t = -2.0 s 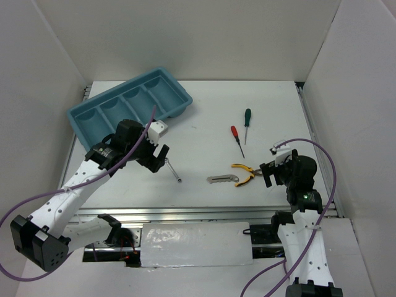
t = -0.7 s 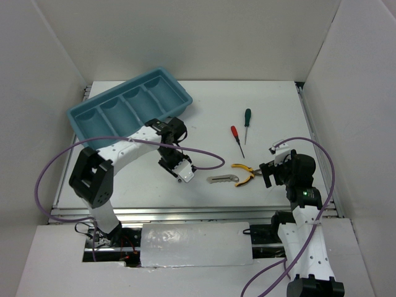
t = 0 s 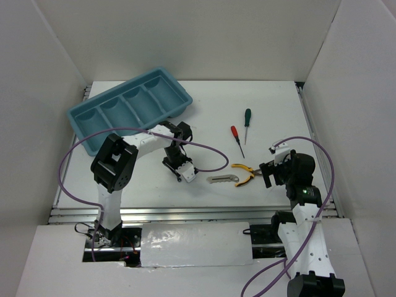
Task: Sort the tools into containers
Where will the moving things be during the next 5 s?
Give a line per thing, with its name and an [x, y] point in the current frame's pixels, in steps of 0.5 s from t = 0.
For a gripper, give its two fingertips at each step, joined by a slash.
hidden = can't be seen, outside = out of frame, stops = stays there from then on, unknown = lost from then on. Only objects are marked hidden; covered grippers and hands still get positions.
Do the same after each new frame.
small silver wrench: [173, 170] hidden hidden [182, 155] [163, 110] [161, 80] [164, 94] [165, 100] hidden [165, 100] [165, 100]
robot's left gripper: [178, 169]/[174, 173] [176, 168]/[171, 172] [173, 172]/[171, 173] [187, 156]/[187, 157] [163, 103]/[165, 104] [160, 78]/[162, 77] [164, 91]/[165, 90] [156, 87]/[172, 83] [179, 101]/[190, 113] [220, 167]/[221, 181] [224, 171]/[224, 183]
robot's right gripper: [264, 174]/[283, 165] [264, 174]/[283, 165] [264, 173]/[284, 165] [265, 173]/[284, 165] [265, 173]/[284, 165] [265, 174]/[284, 166] [267, 173]/[287, 166] [268, 173]/[288, 165] [266, 173]/[286, 164] [268, 173]/[288, 165] [276, 172]/[296, 167]

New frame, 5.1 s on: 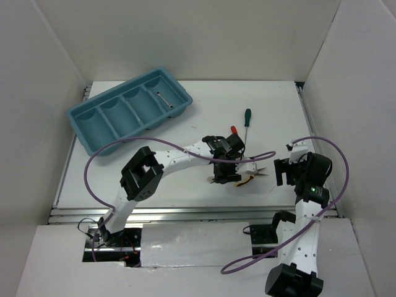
silver utility knife: [223, 179] [223, 179] [223, 179] [204, 184] stops
robot's left gripper: [224, 172]/[224, 184] [223, 175]/[223, 186] [222, 176]/[222, 182] [207, 170]/[207, 170] [195, 161]/[199, 171] [172, 136]/[184, 148] [154, 131]/[168, 140] [156, 132]/[170, 140] stops
robot's right gripper: [277, 173]/[297, 168] [276, 173]/[296, 168] [275, 173]/[296, 167] [265, 177]/[282, 169] [256, 177]/[265, 166] [226, 185]/[227, 179] [210, 194]/[210, 188] [212, 191]/[213, 185] [211, 187]/[212, 181] [216, 181]/[216, 174] [211, 186]/[207, 177]

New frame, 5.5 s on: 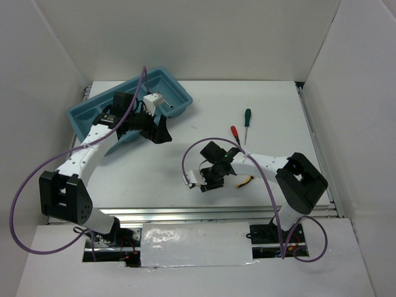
silver utility knife: [202, 183] [202, 183] [202, 182] [201, 181] [200, 179] [202, 171] [203, 171] [203, 171] [204, 168] [207, 156] [153, 92]
robot's left gripper: [159, 130]/[172, 139] [160, 133]/[172, 141] [164, 140]/[174, 147] [185, 165]/[190, 168] [194, 162]/[197, 166] [191, 155]/[200, 165] [208, 156]/[213, 172] [207, 157]/[211, 174] [205, 166]/[207, 174] [209, 152]/[212, 158] [135, 73]/[142, 73]
robot's right gripper: [210, 188]/[206, 181] [210, 187]/[208, 181] [210, 183]/[209, 180] [204, 180]/[204, 179] [209, 183]/[206, 174] [224, 173]/[224, 159] [250, 164]/[259, 154] [255, 167]/[264, 157] [256, 167]/[264, 158] [253, 168]/[262, 159] [250, 169]/[258, 159]

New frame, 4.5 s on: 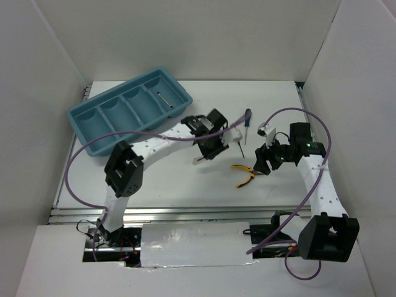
silver utility knife: [207, 155] [151, 92] [138, 97] [142, 107] stops
yellow-handled pliers: [249, 174] [249, 174] [249, 174] [249, 174] [249, 174] [249, 174] [249, 174] [247, 175] [240, 172] [193, 142] [95, 117]
robot's left gripper: [209, 152]/[212, 158] [135, 73]/[142, 73] [137, 95]/[143, 93] [132, 102]/[147, 96] [180, 83]/[187, 87] [225, 166]/[227, 177] [241, 160]/[243, 172] [238, 161]/[240, 172] [227, 169]/[227, 170] [182, 140]/[184, 141] [80, 128]/[82, 128]
robot's right gripper: [253, 168]/[262, 159] [250, 169]/[258, 159] [250, 169]/[259, 161] [252, 167]/[261, 160] [260, 162]/[272, 157] [272, 166]/[284, 162] [275, 171]/[288, 167] [275, 171]/[287, 168] [274, 171]/[286, 167] [274, 170]/[286, 167] [271, 167]/[283, 163]

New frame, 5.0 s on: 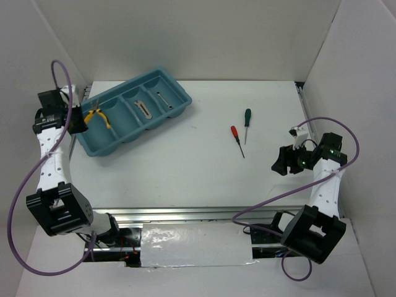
yellow-handled pliers: [97, 115] [89, 126] [94, 124] [93, 124] [98, 126] [99, 130] [98, 135] stops
robot's left gripper: [84, 126]/[86, 126] [76, 141]/[78, 141] [86, 128]/[88, 128] [79, 129]/[81, 129] [88, 128]/[90, 128] [86, 131]/[100, 130] [113, 88]/[128, 91] [138, 113]/[157, 116] [125, 114]/[145, 115] [123, 116]/[142, 116] [123, 117]/[143, 117]
robot's right gripper: [272, 167]/[283, 163] [266, 166]/[278, 161] [268, 167]/[280, 163] [269, 167]/[280, 163] [269, 167]/[280, 163] [269, 167]/[280, 163] [268, 163]/[279, 161] [251, 119]/[263, 121] [241, 118]/[251, 121] [245, 115]/[254, 117] [246, 120]/[252, 121]

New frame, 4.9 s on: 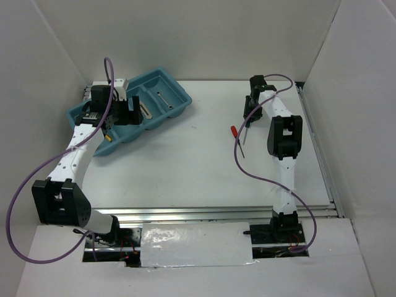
green-handled screwdriver: [248, 124] [257, 112] [215, 112] [191, 119] [189, 120] [173, 114] [125, 97] [117, 107] [119, 115] [121, 118] [121, 118]
robot's left gripper: [123, 117]/[142, 117] [129, 103]/[146, 103] [162, 116]/[172, 116] [188, 124]/[194, 124] [190, 119]/[195, 119] [186, 117]/[189, 117] [122, 92]/[127, 90] [114, 103]/[119, 101] [115, 113]/[119, 111] [111, 113]/[122, 108] [106, 83]/[126, 81]
robot's right gripper: [246, 120]/[252, 121] [258, 102]/[263, 104] [211, 107]/[215, 107] [187, 112]/[191, 113] [186, 114]/[189, 115] [185, 111]/[194, 115] [210, 106]/[222, 112] [222, 120]/[234, 125] [233, 128]/[248, 133] [237, 137]/[251, 138] [232, 136]/[244, 134]

